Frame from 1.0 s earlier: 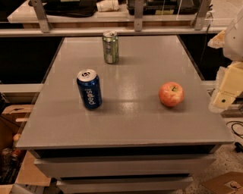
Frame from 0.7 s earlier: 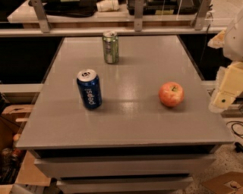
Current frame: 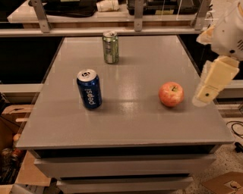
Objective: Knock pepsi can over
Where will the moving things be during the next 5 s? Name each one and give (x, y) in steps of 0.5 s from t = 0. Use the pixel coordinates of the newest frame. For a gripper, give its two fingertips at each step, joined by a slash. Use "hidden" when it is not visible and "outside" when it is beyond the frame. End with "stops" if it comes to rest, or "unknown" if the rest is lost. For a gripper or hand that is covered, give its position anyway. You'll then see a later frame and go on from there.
white robot gripper with cream fingers: (197, 103)/(198, 40) (163, 102)/(169, 41) (131, 103)/(139, 48) (130, 102)/(140, 46) (121, 106)/(134, 52) (107, 114)/(126, 61) (93, 121)/(118, 71) (84, 123)/(111, 74) (77, 125)/(105, 77) (72, 123)/(98, 77) (68, 116)/(92, 76)

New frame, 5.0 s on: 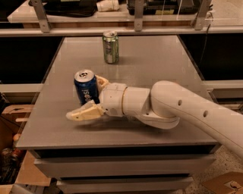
blue pepsi can: (87, 90) (83, 92) (84, 89) (80, 83) (78, 82) (79, 84) (84, 87) (88, 88) (92, 89) stops
white robot gripper with cream fingers: (68, 116)/(92, 76) (70, 104)/(83, 82) (73, 100)/(84, 80) (74, 97)/(80, 74) (75, 97)/(77, 73) (79, 99)/(77, 75) (88, 102)/(83, 78) (93, 103)/(88, 79) (99, 103)/(93, 80) (100, 104)/(95, 81) (102, 106)/(95, 75)

